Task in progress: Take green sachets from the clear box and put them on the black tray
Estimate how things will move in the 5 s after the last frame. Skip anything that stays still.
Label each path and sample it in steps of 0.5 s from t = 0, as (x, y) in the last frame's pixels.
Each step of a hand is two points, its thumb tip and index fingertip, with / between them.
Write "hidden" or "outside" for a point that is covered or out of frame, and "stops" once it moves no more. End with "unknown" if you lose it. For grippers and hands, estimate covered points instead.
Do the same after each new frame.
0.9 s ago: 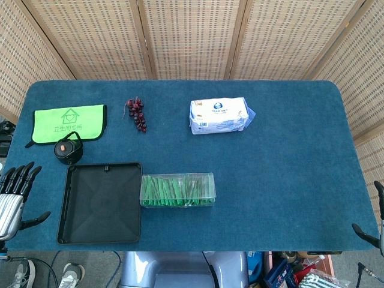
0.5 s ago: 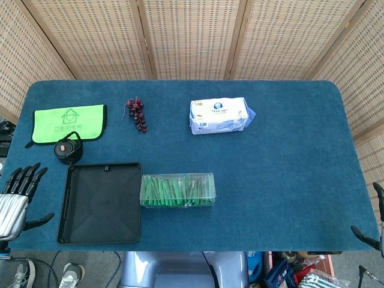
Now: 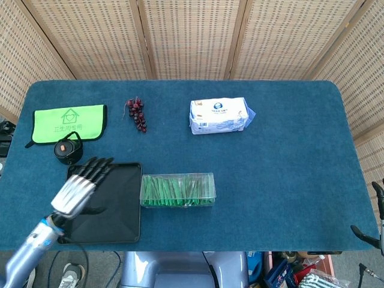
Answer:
clear box lid: (178, 186) (178, 185) (178, 186) (178, 179) (179, 164) (178, 160) stops
left robot hand: (106, 209)/(113, 166) (157, 202)/(176, 169) (166, 203)/(185, 172) (169, 188)/(183, 167) (163, 163)/(172, 146) (154, 160)/(163, 144) (158, 177)/(169, 164) (154, 188)/(166, 178) (154, 191)/(166, 182) (153, 192)/(165, 183) (157, 194)/(168, 185)

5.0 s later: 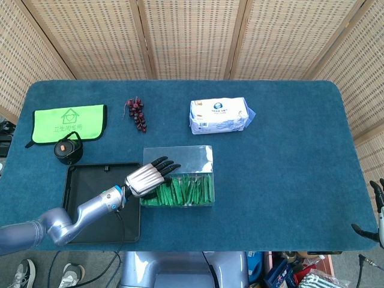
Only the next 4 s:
green sachet: (163, 193) (166, 195) (166, 193) (164, 190) (161, 181) (150, 174) (108, 177) (83, 193) (97, 206)
green sachet: (166, 193) (169, 194) (168, 192) (166, 189) (163, 180) (150, 173) hidden hidden (109, 198)
left robot hand: (157, 194)/(168, 185) (155, 197)/(161, 192) (153, 195)/(157, 191) (150, 192)/(153, 188) (146, 186)/(149, 180) (132, 182)/(136, 175) (90, 188)/(92, 181) (63, 200)/(63, 186) (62, 199)/(62, 153)
right robot hand: (352, 224)/(370, 181) (353, 224)/(371, 181) (352, 225)/(370, 182) (352, 225)/(370, 182) (351, 226)/(369, 182) (349, 227)/(367, 183) (346, 228)/(362, 185) stops

